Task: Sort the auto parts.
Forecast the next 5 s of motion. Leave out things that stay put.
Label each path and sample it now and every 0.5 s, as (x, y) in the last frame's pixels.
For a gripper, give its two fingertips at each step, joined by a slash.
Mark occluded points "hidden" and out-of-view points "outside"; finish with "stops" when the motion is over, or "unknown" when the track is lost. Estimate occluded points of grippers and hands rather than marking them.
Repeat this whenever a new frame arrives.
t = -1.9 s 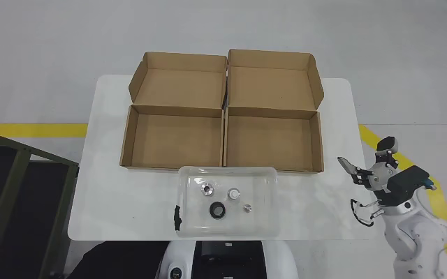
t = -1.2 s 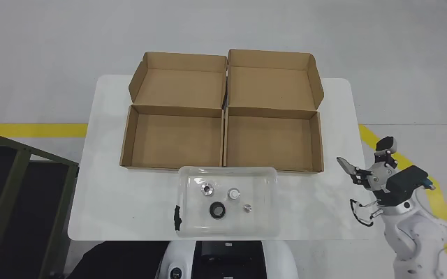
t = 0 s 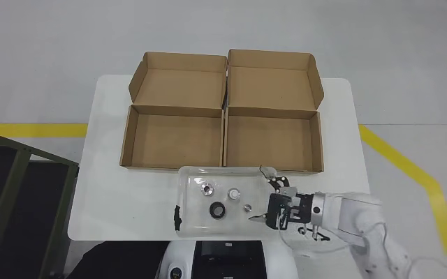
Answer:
white spray bottle: (234, 194) (234, 194) (234, 194) (234, 194) (235, 193) (240, 189) (255, 176) (285, 164) (288, 168) (265, 152) (245, 139)
robot's right gripper: (250, 221)/(259, 169) (236, 223)/(240, 173) (231, 221)/(234, 177) (229, 208)/(231, 182) (230, 201)/(230, 186) (233, 199)/(234, 182) (245, 191)/(247, 168) (281, 172)/(285, 145) (290, 182)/(294, 155) (259, 161)/(265, 141) (240, 141)/(248, 128)

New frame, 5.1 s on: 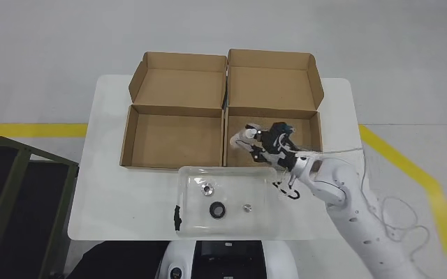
robot's right gripper: (237, 141)/(245, 129) (236, 138)/(244, 128) (239, 137)/(247, 128) (233, 146)/(255, 121) (234, 165)/(261, 123) (238, 208)/(251, 157) (243, 225)/(248, 176) (245, 224)/(247, 181) (245, 218)/(247, 186) (246, 214)/(246, 193) (243, 206)/(243, 200)

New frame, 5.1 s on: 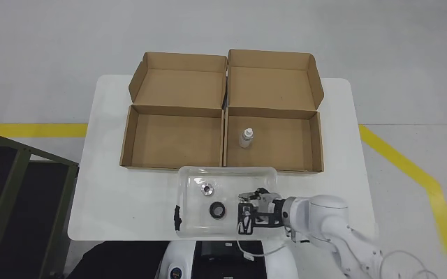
small yellowish bottle with silver cap: (245, 200) (241, 182) (249, 116) (256, 63) (256, 62) (255, 62) (255, 61) (255, 61) (258, 68) (261, 75) (276, 88)
robot's right gripper: (242, 203)/(242, 197) (239, 186)/(241, 179) (245, 162)/(248, 154) (251, 66)/(255, 56) (251, 66)/(255, 56) (251, 66)/(255, 56) (251, 66)/(255, 56) (251, 66)/(255, 56) (251, 66)/(255, 56) (253, 80)/(257, 71) (269, 90)/(273, 84)

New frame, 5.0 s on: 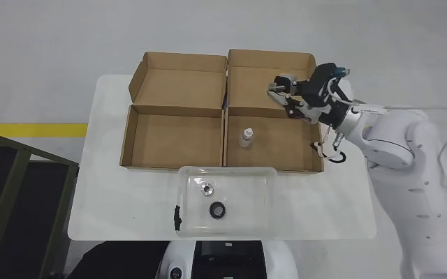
small yellowish bottle with silver cap: (276, 88) (278, 105) (275, 126) (271, 134) (268, 137) stops
robot's right gripper: (269, 90)/(273, 84) (273, 107)/(277, 102) (269, 127)/(273, 122) (268, 135)/(271, 131) (264, 140)/(268, 135) (254, 145)/(277, 112) (247, 169)/(266, 122) (227, 207)/(233, 156) (218, 219)/(220, 168) (217, 222)/(220, 171) (221, 229)/(223, 180)

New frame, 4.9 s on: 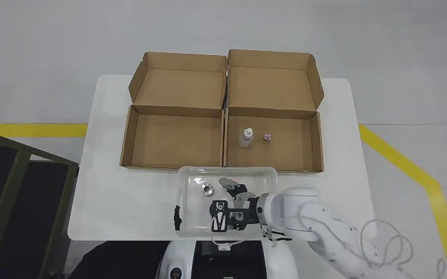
dark metal cylindrical sleeve: (217, 210) (217, 210) hidden hidden (220, 200) (227, 194) (231, 195) (230, 196) (219, 200) (203, 191) (192, 163)
robot's right gripper: (221, 230)/(223, 181) (220, 228)/(221, 180) (217, 224)/(216, 193) (215, 219)/(214, 199) (220, 209)/(222, 189) (226, 204)/(229, 185) (227, 218)/(232, 177) (225, 207)/(227, 187) (217, 211)/(218, 191) (199, 207)/(198, 183) (182, 180)/(184, 152)

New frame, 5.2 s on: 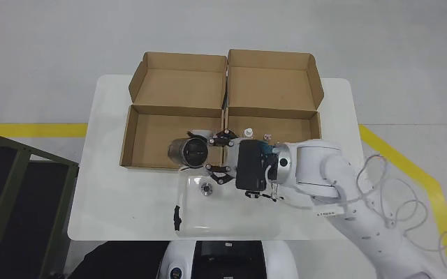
dark metal cylindrical sleeve: (188, 152) (213, 123) (234, 112) (212, 123) (193, 133) (175, 143) (170, 141) (169, 139) (169, 139) hidden hidden
robot's right gripper: (183, 167)/(188, 137) (207, 140)/(217, 105) (228, 130)/(241, 93) (204, 139)/(213, 106) (179, 150)/(185, 123) (169, 154)/(173, 132) (165, 151)/(170, 133) (166, 149)/(171, 133) (168, 151)/(173, 136) (161, 159)/(174, 122) (164, 186)/(170, 136)

